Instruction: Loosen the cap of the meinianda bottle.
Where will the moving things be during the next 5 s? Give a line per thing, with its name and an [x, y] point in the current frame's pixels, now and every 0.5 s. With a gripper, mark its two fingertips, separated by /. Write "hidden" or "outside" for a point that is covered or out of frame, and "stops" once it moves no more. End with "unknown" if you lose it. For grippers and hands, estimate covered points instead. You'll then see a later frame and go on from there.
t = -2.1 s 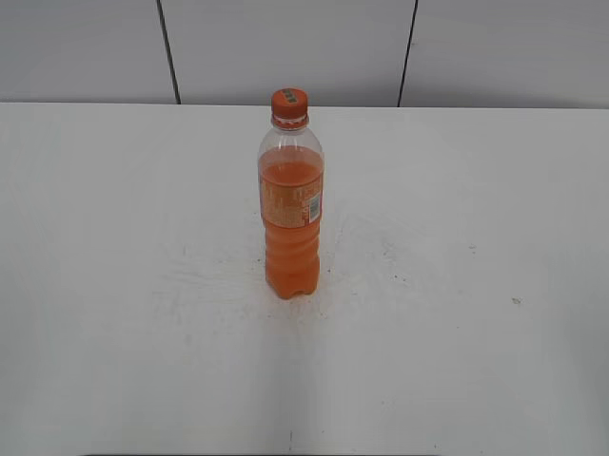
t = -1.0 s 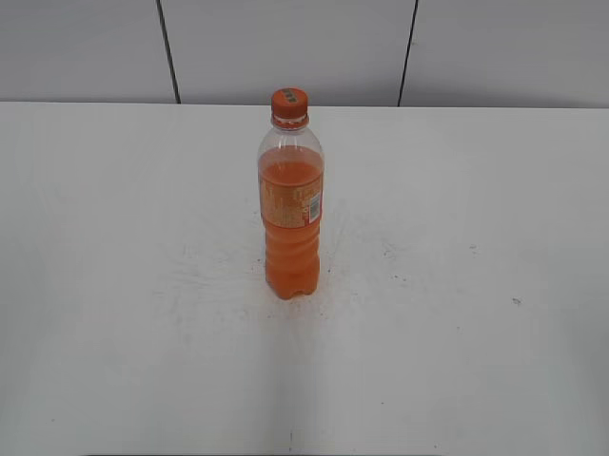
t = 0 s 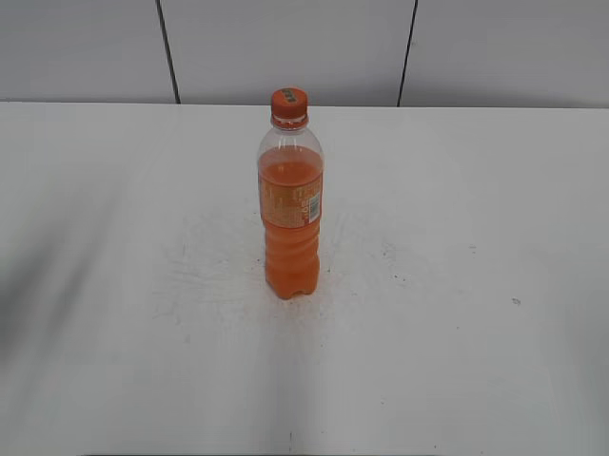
robot's left gripper: outside [43, 87]/[100, 123] [190, 189]/[208, 230] [277, 205]/[285, 247] [317, 210]/[324, 248] [318, 219]/[324, 244] stops
robot's right gripper: outside outside outside outside outside outside outside outside outside outside [565, 50]/outside

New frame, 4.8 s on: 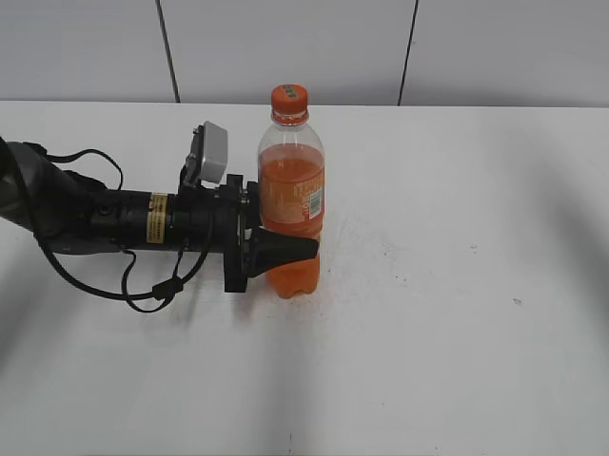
orange bottle cap: [289, 100] [289, 100] [289, 100] [289, 100] [289, 100] [289, 99] [292, 97] [354, 83] [415, 70] [508, 105] [589, 224]
robot's right gripper: outside [447, 19]/[500, 35] [291, 41]/[344, 57] [261, 80]/[314, 91] [263, 99]/[306, 106] [270, 106]/[296, 100] [275, 115]/[284, 94] [268, 112]/[276, 90] [291, 68]/[305, 48] [485, 114]/[510, 107] [575, 246]/[601, 247]

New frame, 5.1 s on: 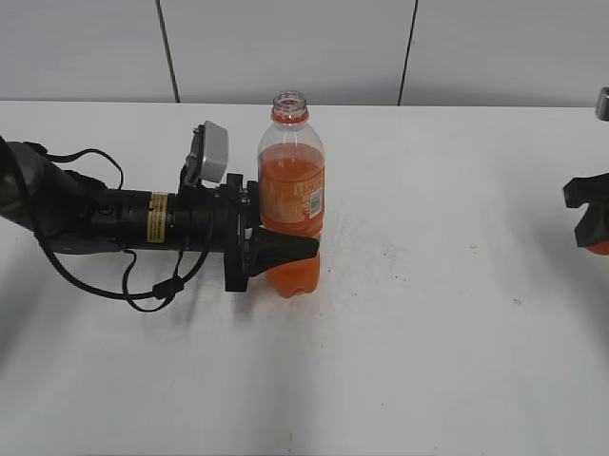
orange bottle cap: [600, 242] [576, 269] [572, 283] [561, 288] [553, 291] stops
robot's left gripper: [319, 217]/[324, 242] [319, 217]/[324, 242] [319, 217]/[325, 242] [319, 217]/[325, 242] [319, 217]/[325, 242] [318, 212]/[326, 249] [320, 155]/[329, 195] [315, 32]/[329, 85] outside [32, 93]/[92, 98] outside/[7, 194]
robot's right gripper: [580, 244]/[606, 246] [556, 273]/[580, 275] [553, 289]/[577, 291] [551, 290]/[579, 292] [541, 295]/[587, 301] [545, 269]/[589, 276] [553, 233]/[599, 240] [579, 172]/outside [604, 156]/outside outside outside

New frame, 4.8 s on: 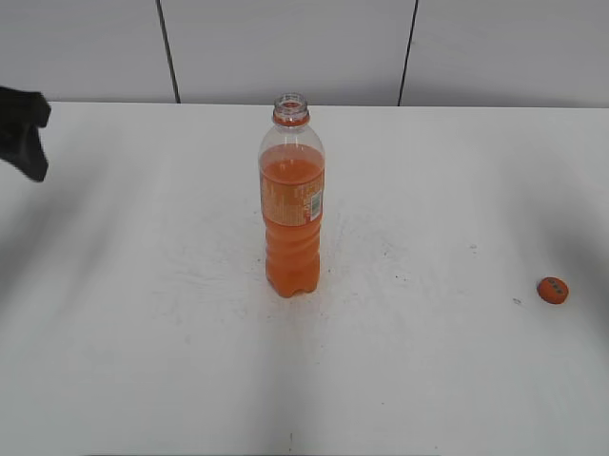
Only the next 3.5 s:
robot's left gripper: outside/[41, 160] outside outside stops

